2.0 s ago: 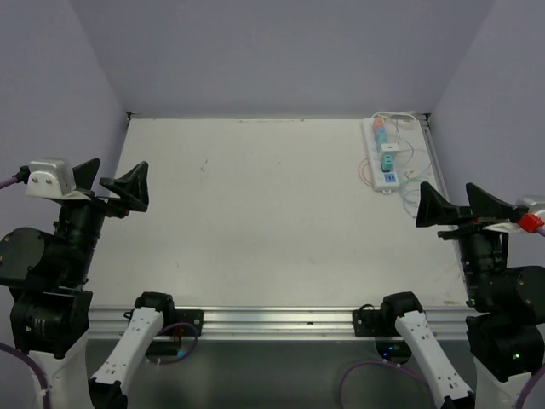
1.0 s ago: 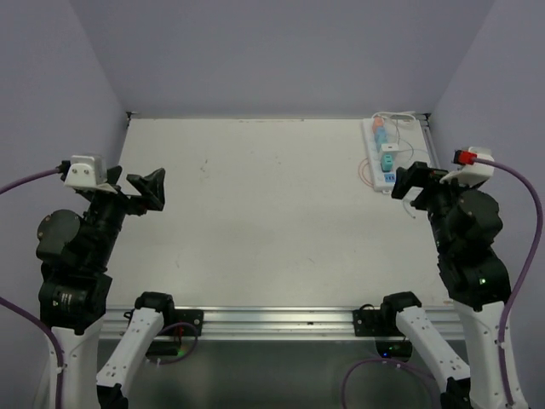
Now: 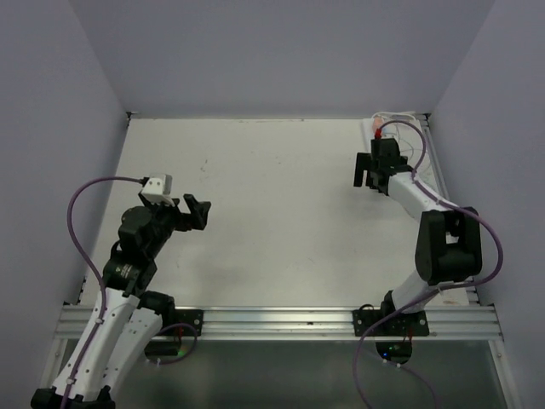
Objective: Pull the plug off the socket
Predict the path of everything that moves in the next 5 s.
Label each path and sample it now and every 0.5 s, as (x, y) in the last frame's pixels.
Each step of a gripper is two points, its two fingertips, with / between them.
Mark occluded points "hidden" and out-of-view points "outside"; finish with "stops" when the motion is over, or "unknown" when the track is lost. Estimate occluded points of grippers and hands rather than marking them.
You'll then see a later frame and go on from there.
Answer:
white power strip: (380, 154) (380, 154) (380, 154) (377, 154) (340, 158) (279, 190) (242, 228) (242, 229) (238, 227) (231, 225) (228, 224)
teal plug adapter: hidden hidden hidden hidden hidden hidden (258, 233) (260, 235) (256, 234) (248, 233) (244, 233)
white plug adapter: hidden hidden (389, 149) (386, 148) (353, 146) (290, 182) (251, 222) (252, 223) (249, 221) (244, 221) (242, 220)
mint green charger plug: hidden hidden (381, 141) (378, 141) (341, 141) (281, 176) (243, 216) (243, 216) (240, 214) (233, 214) (231, 213)
blue charger plug: (380, 134) (380, 134) (380, 134) (377, 133) (340, 135) (276, 168) (235, 206) (235, 207) (232, 205) (226, 204) (224, 203)
orange charger plug: (378, 124) (378, 124) (378, 124) (376, 124) (337, 127) (271, 159) (227, 196) (227, 197) (223, 194) (218, 193) (217, 193)
robot's left gripper: (180, 199)/(209, 202) (177, 198)/(207, 200) (177, 198)/(207, 201) (178, 198)/(207, 201) (178, 198)/(208, 201) (181, 200)/(210, 202) (175, 204)/(204, 202) (176, 213)/(203, 207) (193, 234)/(216, 224) (212, 248)/(231, 236) (223, 250)/(235, 239)
robot's right gripper: (364, 182)/(392, 184) (373, 175)/(400, 179) (372, 181)/(397, 183) (370, 179)/(393, 182) (332, 177)/(355, 178) (276, 223)/(298, 216) (258, 262)/(280, 246) (260, 265)/(282, 249) (254, 264)/(274, 251) (241, 263)/(260, 255) (237, 262)/(257, 255)

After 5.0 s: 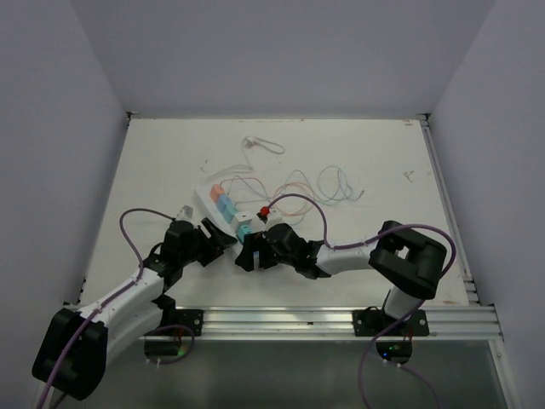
teal plug adapter: (244, 233) (244, 232) (245, 235) (247, 238) (247, 239) (247, 240) (249, 240) (257, 238) (290, 227) (352, 213) (376, 206)
blue charger plug: (224, 203) (224, 202) (227, 202) (235, 204) (238, 204) (239, 204) (239, 205) (236, 205) (232, 202) stops
orange charger plug: (217, 193) (217, 192) (222, 191) (232, 192) (235, 192) (237, 192) (236, 193) (233, 193) (228, 190) stops
robot's right gripper: (237, 262)/(257, 255) (236, 261)/(256, 255) (237, 261)/(259, 252) (242, 249)/(264, 245) (243, 239)/(258, 239) (242, 242)/(250, 242) (245, 242)/(252, 243) (254, 235)/(260, 236) (279, 217)/(285, 219) (365, 193)/(369, 199) (377, 200)/(379, 206)

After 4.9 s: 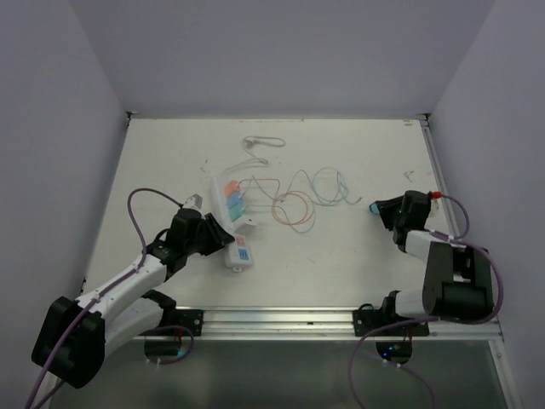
teal plug adapter: (376, 208) (375, 197) stops
robot's left gripper: (225, 242)/(232, 238) (225, 243)/(232, 240) (226, 243)/(233, 240) (226, 244)/(233, 241) (227, 247)/(234, 243) (227, 247)/(234, 244) (228, 248)/(235, 244) (227, 257)/(240, 251) (232, 255)/(240, 251) stops
robot's right gripper: (378, 203)/(380, 209) (373, 182)/(381, 202) (367, 181)/(384, 199) (278, 216)/(299, 219) (244, 224)/(267, 224) (239, 229)/(263, 229) (241, 227)/(256, 228) (240, 228)/(255, 228) (239, 229)/(254, 229) (239, 228)/(253, 229) (242, 232)/(256, 233)

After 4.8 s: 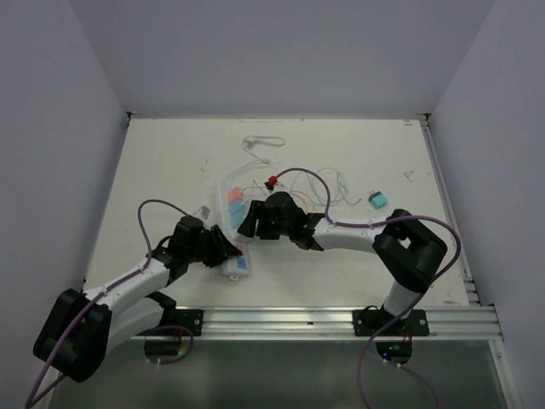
white plug adapter: (246, 232) (251, 228) (267, 215) (344, 216) (364, 220) (366, 217) (368, 216) (372, 216) (374, 216) hidden (376, 212)
robot's right gripper: (240, 230)/(254, 231) (247, 228)/(260, 230) (259, 219)/(272, 220) (351, 205)/(363, 215) (366, 216)/(375, 230) (369, 207)/(374, 223) (370, 206)/(377, 229) (374, 206)/(382, 231) (376, 210)/(387, 235) (339, 197)/(358, 211) (267, 214)/(285, 215)

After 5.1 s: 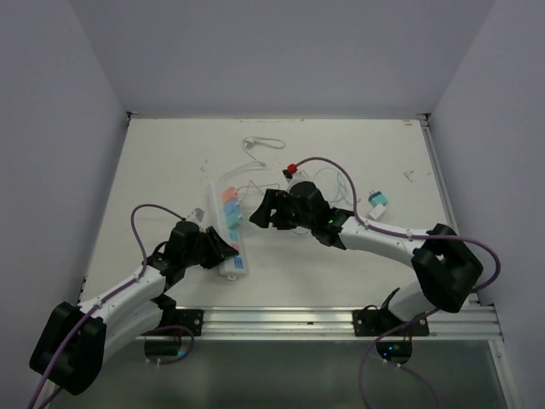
white power strip: (228, 229) (228, 229) (228, 229) (233, 233) (236, 237) (235, 239) (235, 240) (236, 241) (238, 242) (232, 241) (231, 240)
mint green charger plug: (233, 220) (233, 220) (233, 220) (237, 224) (241, 227) (241, 229) (240, 230) (240, 231) (243, 231) (259, 213) (296, 204)
blue charger plug: (231, 207) (231, 207) (231, 207) (234, 211) (238, 214) (238, 216) (237, 217) (237, 218) (240, 218) (233, 220) (232, 219)
orange charger plug: (228, 195) (228, 195) (228, 195) (230, 199) (234, 202) (234, 203) (234, 204) (235, 205) (238, 205) (230, 206) (228, 205)
robot's right gripper: (251, 218)/(269, 218) (233, 220)/(252, 219) (233, 219)/(241, 219) (236, 223)/(243, 223) (241, 228)/(248, 228) (240, 230)/(246, 230) (235, 230)/(248, 230) (236, 234)/(244, 234) (238, 234)/(245, 234) (253, 216)/(259, 217) (295, 204)/(300, 206)

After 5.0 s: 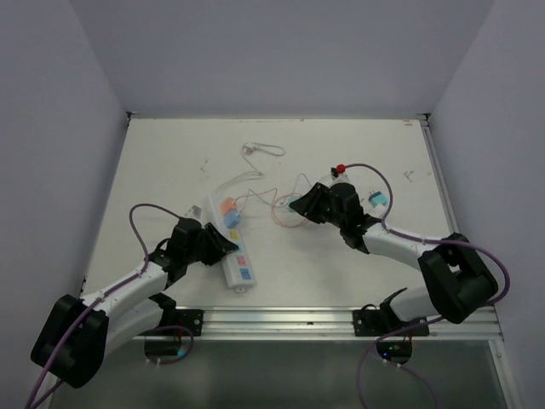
white power strip: (231, 240) (231, 240) (231, 241) (232, 242) (232, 242) (233, 242) (233, 242) (234, 243) (237, 246) (238, 250) (238, 253)
mint green charger plug: (295, 204) (324, 210) (324, 223) (325, 231) (327, 233) hidden hidden hidden hidden hidden hidden
blue charger plug: (232, 219) (232, 218) (234, 219) (235, 219) (236, 220) (236, 220) (237, 220) (237, 220) (239, 224) (239, 228) (241, 230)
orange charger plug: (228, 205) (229, 205) (231, 205) (232, 206) (233, 206) (234, 206) (234, 206) (235, 207) (236, 210) (236, 214) (237, 216)
robot's right gripper: (291, 205)/(297, 207) (320, 211)/(325, 215) (316, 212)/(331, 224) (323, 215)/(342, 226) (331, 209)/(353, 220) (259, 214)/(280, 217) (231, 217)/(250, 219) (233, 221)/(240, 222) (236, 226)/(242, 226) (233, 231)/(240, 231) (236, 231)/(242, 232)

